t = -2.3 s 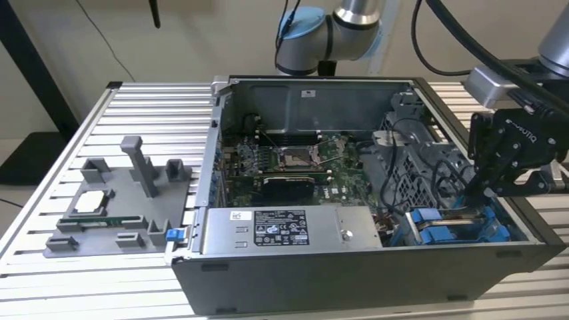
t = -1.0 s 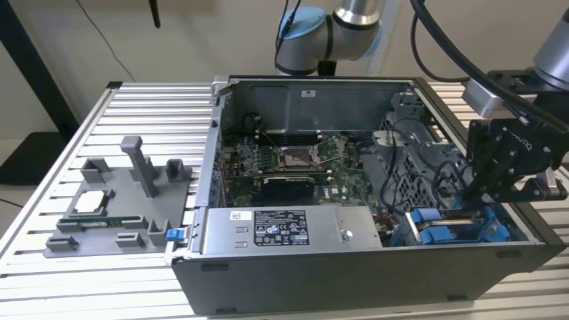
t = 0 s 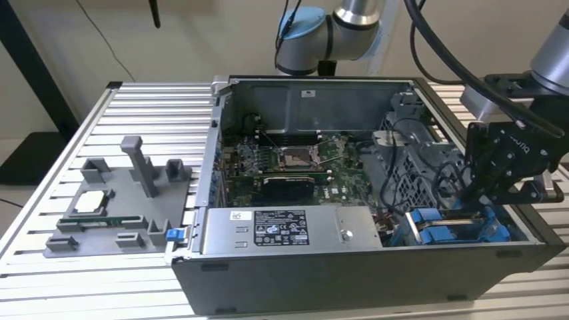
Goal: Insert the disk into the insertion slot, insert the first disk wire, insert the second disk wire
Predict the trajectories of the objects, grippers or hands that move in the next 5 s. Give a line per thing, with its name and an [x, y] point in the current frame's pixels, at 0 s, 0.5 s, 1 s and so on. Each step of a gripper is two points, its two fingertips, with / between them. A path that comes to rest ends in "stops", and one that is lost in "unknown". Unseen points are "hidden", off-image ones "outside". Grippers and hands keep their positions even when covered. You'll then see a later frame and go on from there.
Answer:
gripper: [471, 204]/[471, 204] [471, 204]/[471, 204] [470, 204]/[470, 204] [470, 202]/[470, 202] [471, 202]/[471, 202] [471, 202]/[471, 202] [470, 203]/[470, 203] [469, 204]/[469, 204] [468, 206]/[468, 206] [468, 207]/[468, 207] [462, 172]/[495, 223]

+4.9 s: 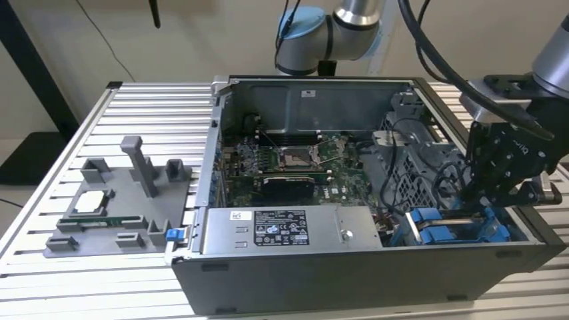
gripper: [461, 173]/[494, 225] [464, 169]/[498, 220] [469, 162]/[505, 213] [470, 159]/[506, 210] [473, 155]/[507, 206] [475, 150]/[508, 201] [476, 146]/[509, 197] [478, 142]/[511, 193] [479, 144]/[512, 195] [479, 146]/[512, 196] [488, 176]/[488, 176]

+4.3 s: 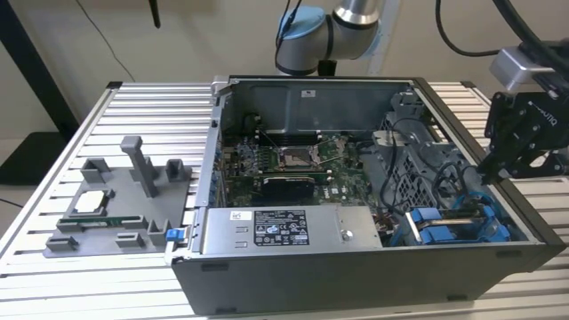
black disk wire: [450, 182] [450, 182] [450, 182] [450, 182] [450, 182] [449, 178] [449, 175] [448, 172] [447, 170] [445, 169] [442, 168]
gripper: [479, 145]/[512, 196] [478, 146]/[512, 197] [487, 176]/[487, 176] [487, 176]/[487, 176] [488, 174]/[488, 174] [488, 169]/[488, 169] [489, 163]/[489, 163] [488, 157]/[488, 157] [487, 153]/[487, 153] [483, 152]/[483, 152] [476, 153]/[476, 153]

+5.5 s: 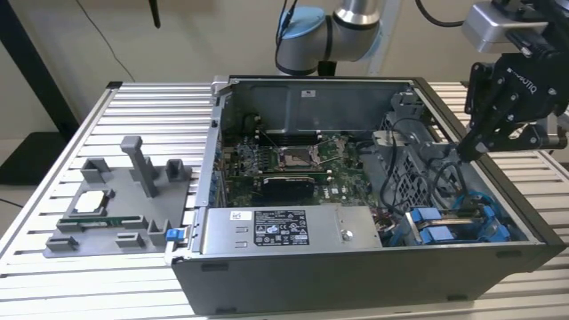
black disk wire: [437, 168] [432, 169] [427, 170] [426, 172] [425, 175] [425, 178] [425, 181] [425, 183] stops
gripper: [467, 154]/[467, 154] [456, 154]/[456, 154] [447, 155]/[447, 155] [445, 159]/[445, 159] [444, 165]/[444, 165] [445, 171]/[445, 171] [446, 178]/[446, 178] [445, 182]/[445, 182] [444, 186]/[444, 186] [444, 190]/[444, 190] [448, 193]/[448, 193]

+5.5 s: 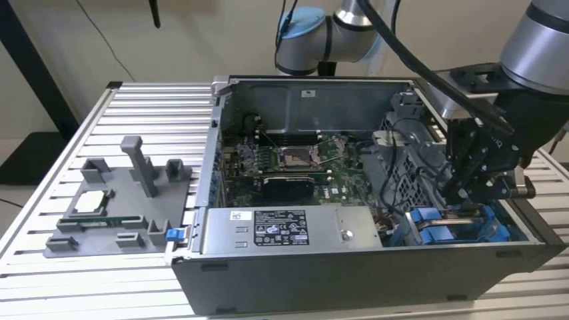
gripper: [452, 197]/[452, 197] [455, 201]/[455, 201] [456, 202]/[456, 202] [456, 202]/[456, 202] [457, 203]/[457, 203] [457, 203]/[457, 203] [457, 204]/[457, 204] [457, 205]/[457, 205] [456, 206]/[456, 206] [446, 175]/[478, 228] [448, 172]/[480, 225]

